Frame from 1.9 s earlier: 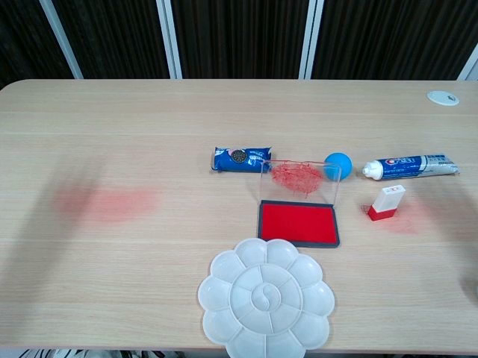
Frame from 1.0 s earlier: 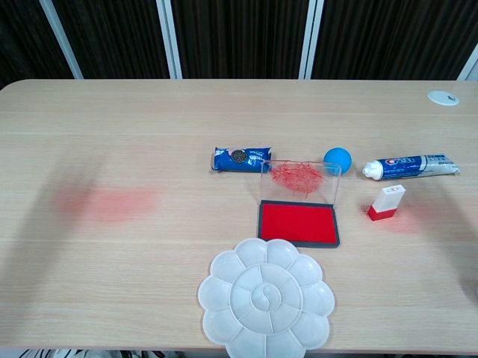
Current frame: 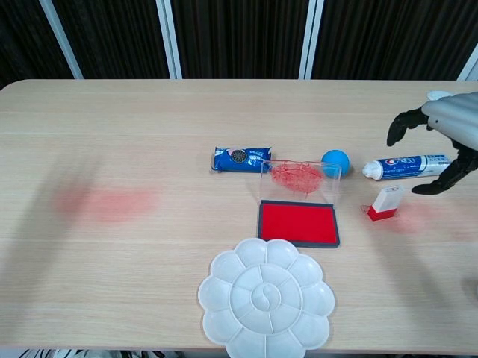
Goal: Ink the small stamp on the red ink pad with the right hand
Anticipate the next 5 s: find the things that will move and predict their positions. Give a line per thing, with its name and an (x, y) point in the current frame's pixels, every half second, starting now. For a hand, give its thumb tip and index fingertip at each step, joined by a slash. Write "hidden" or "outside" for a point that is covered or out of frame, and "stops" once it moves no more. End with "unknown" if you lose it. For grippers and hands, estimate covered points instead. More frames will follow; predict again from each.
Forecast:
small white and red stamp: (386, 203) (386, 203) (386, 203) (386, 203) (386, 203) (386, 203) (385, 201) (382, 200) (362, 200) (324, 205) (301, 204)
right robot hand: (413, 190)/(390, 144) (394, 204)/(378, 170) (392, 210)/(379, 182) (388, 209)/(379, 190) (385, 209)/(379, 193) (384, 209)/(379, 195) (383, 205)/(378, 193) (379, 203)/(375, 191) (359, 205)/(355, 191) (319, 210)/(315, 195) (296, 208)/(292, 193)

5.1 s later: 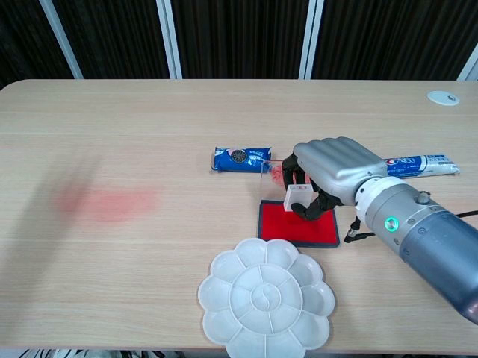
small white and red stamp: (297, 204) (292, 206) (294, 210) (294, 210) (294, 205) (294, 212) (296, 206) (323, 192) (371, 187) (389, 195) (386, 198)
right robot hand: (292, 207)/(289, 192) (286, 209)/(285, 195) (289, 213)/(287, 198) (288, 212)/(287, 198) (289, 208)/(287, 194) (288, 216)/(286, 201) (290, 210)/(288, 195) (317, 195)/(315, 182) (367, 191)/(364, 178) (386, 198)/(382, 186) (383, 201)/(381, 189)

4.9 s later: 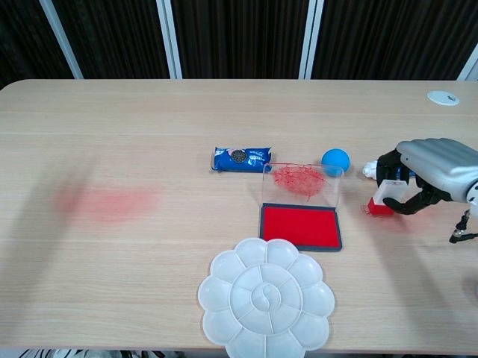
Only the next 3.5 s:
right robot hand: (384, 201)/(381, 189) (382, 202)/(379, 191) (385, 205)/(382, 193) (387, 207)/(383, 195) (389, 208)/(385, 196) (391, 209)/(384, 194) (398, 221)/(375, 160) (434, 195)/(401, 112)

